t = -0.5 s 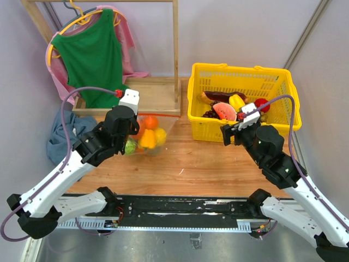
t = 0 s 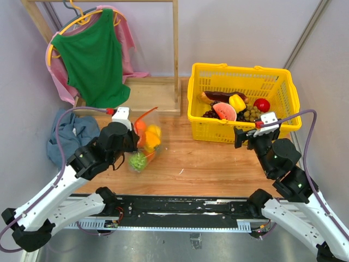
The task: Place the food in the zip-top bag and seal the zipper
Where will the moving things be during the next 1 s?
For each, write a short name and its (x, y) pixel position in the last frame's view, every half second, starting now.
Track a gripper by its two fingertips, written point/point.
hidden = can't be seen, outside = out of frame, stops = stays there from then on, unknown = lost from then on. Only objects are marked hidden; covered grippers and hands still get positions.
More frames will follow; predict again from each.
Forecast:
clear zip-top bag of toy food: (145, 140) (140, 145) (131, 148)
robot's left gripper: (137, 136)/(138, 136) (117, 147)/(123, 145) (91, 144)/(106, 137)
robot's right gripper: (235, 126)/(259, 120) (243, 127)/(268, 123) (256, 130)/(283, 129)

